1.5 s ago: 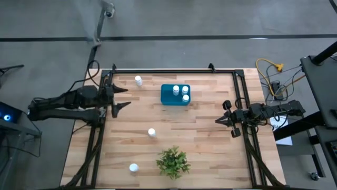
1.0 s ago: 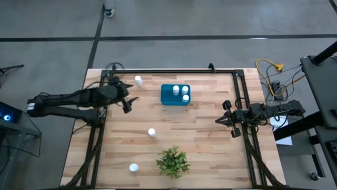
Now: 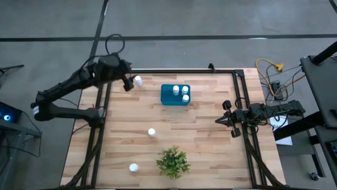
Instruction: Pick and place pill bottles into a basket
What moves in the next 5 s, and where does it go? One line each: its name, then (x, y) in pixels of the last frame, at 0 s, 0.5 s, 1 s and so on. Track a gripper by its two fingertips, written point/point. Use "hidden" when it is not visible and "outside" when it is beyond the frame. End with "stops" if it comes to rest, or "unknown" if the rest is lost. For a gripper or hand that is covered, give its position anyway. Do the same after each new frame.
robot's left gripper: (130, 62)/(136, 72) (132, 57)/(137, 67) (131, 55)/(135, 64) (128, 50)/(133, 58) (134, 56)/(138, 64) (136, 64)/(140, 71) (135, 67)/(139, 74) (136, 71)/(140, 78) (136, 71)/(140, 78) (136, 72)/(140, 78) (137, 74)/(141, 80)

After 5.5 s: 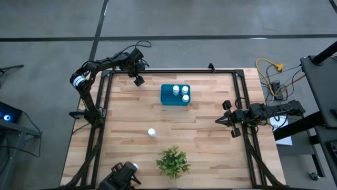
white pill bottle: (138, 81) (138, 81) hidden (151, 80) (158, 83) (164, 85) (166, 89) stops
robot's left gripper: (137, 74)/(141, 80) (138, 76)/(140, 79) (138, 75)/(140, 78) (149, 75)/(150, 79) (157, 78)/(157, 83) (164, 80)/(164, 84) (166, 83)/(166, 87) stops

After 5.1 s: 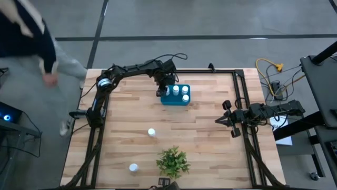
robot's left gripper: (168, 86)/(167, 90) (169, 85)/(168, 89) (169, 84)/(168, 90) (169, 80)/(168, 86) (163, 79)/(162, 85) (159, 93)/(158, 99) (154, 107)/(153, 113) (153, 120)/(152, 127) (154, 122)/(152, 130) (153, 119)/(152, 127) (154, 127)/(152, 135)

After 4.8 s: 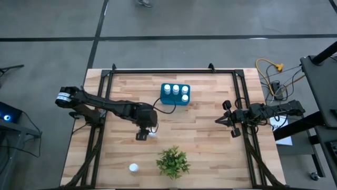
white pill bottle: (152, 133) (152, 133) (152, 133) (155, 135) (155, 135) hidden hidden (168, 96) (168, 92) (170, 91) (174, 92)
robot's left gripper: (154, 123)/(152, 131) (155, 127)/(153, 135) (155, 127)/(153, 135) (156, 129)/(154, 137) (156, 130)/(155, 136) (157, 131)/(156, 135) (162, 122)/(160, 127) (167, 100)/(167, 105) (169, 86)/(168, 91) (171, 81)/(170, 86) (177, 86)/(176, 91)

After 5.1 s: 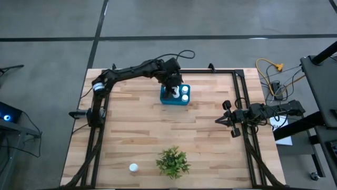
robot's left gripper: (177, 87)/(176, 91) (177, 87)/(176, 92) (178, 89)/(177, 93) (178, 91)/(177, 95) (179, 92)/(178, 96) (177, 91)/(176, 95) (178, 93)/(177, 97) stops

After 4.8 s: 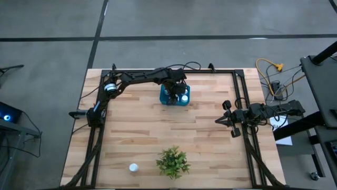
robot's left gripper: (180, 94)/(179, 100) (178, 92)/(177, 98) (173, 82)/(171, 89) (159, 94)/(157, 102) (149, 117)/(144, 126) (145, 130)/(140, 138) (141, 138)/(137, 146) (135, 153)/(130, 161) (136, 157)/(130, 165) (136, 160)/(129, 167) (138, 162)/(132, 168)

